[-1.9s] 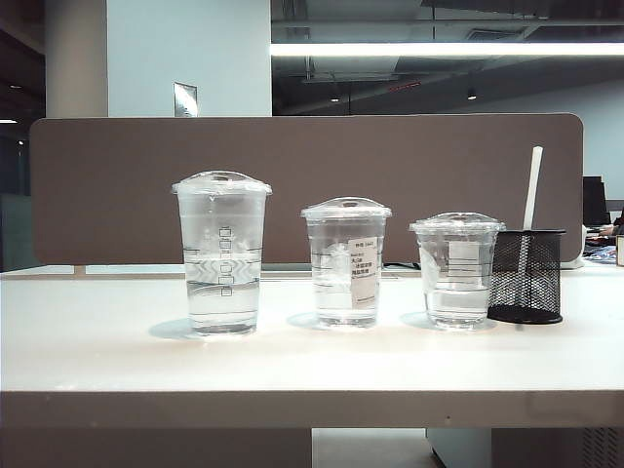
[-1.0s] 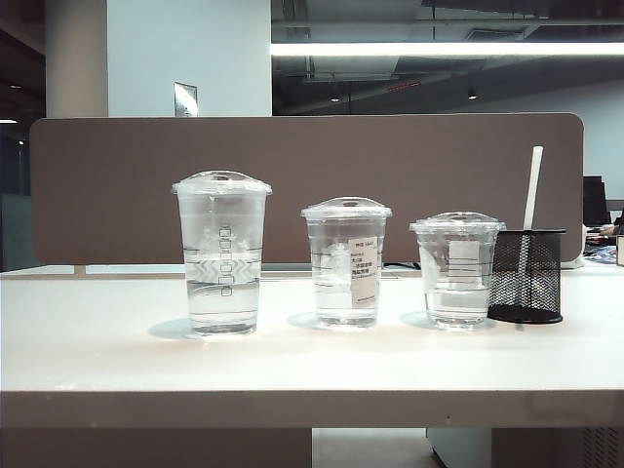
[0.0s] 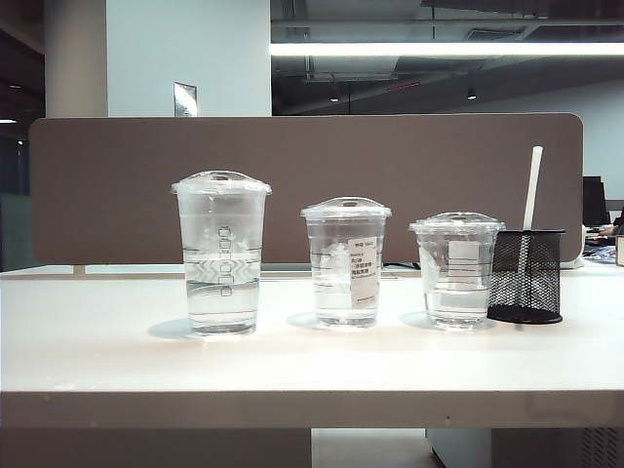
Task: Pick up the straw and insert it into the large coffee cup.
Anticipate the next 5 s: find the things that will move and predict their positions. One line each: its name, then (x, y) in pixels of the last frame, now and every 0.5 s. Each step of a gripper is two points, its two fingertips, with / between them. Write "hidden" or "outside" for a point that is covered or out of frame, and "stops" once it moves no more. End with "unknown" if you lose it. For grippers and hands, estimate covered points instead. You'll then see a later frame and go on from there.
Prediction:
white straw: (527, 232) (527, 232) (527, 232) (527, 232) (527, 232) (527, 232) (527, 232) (527, 232) (518, 236) (507, 165) (410, 48)
black mesh pen holder: (525, 276) (525, 276) (525, 276) (525, 276) (525, 276) (525, 276) (525, 276) (525, 276) (518, 276) (499, 274) (490, 273)
black robot gripper: outside outside outside outside outside outside outside (513, 175)/(554, 185) (517, 179)/(540, 184) (514, 107)/(524, 109) outside

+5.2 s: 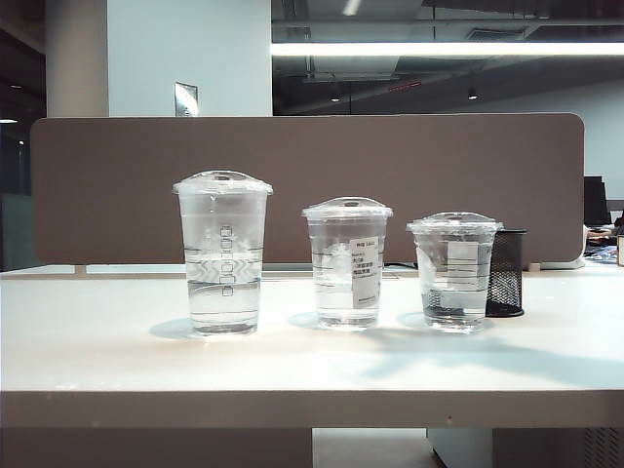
white straw: (352, 5) (297, 25) (234, 80) (241, 84) (233, 141) (224, 210) (222, 217) stops
black robot gripper: outside outside outside (236, 1)/(244, 3) (223, 44)/(233, 47) (208, 101)/(219, 105) outside (466, 41)/(503, 41) (484, 50)/(515, 49) (515, 68)/(532, 69) (542, 119)/(546, 123)

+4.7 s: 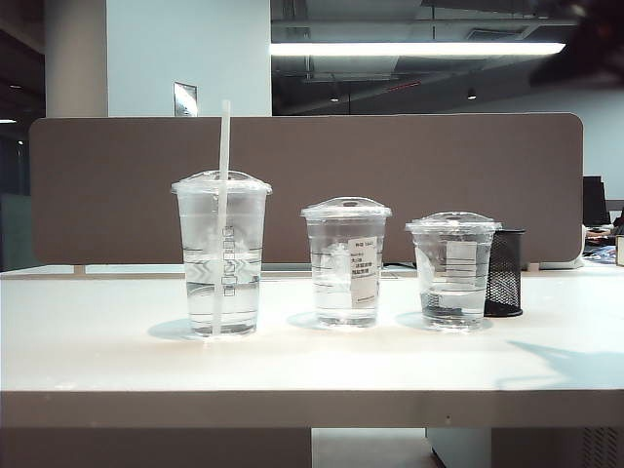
black robot gripper: (530, 78)/(536, 82) (549, 144)/(552, 149) (554, 162)/(556, 167) (555, 162)/(557, 167) (555, 162)/(557, 167) (555, 163)/(557, 168) (555, 164)/(557, 169) (552, 162)/(554, 167) outside outside outside

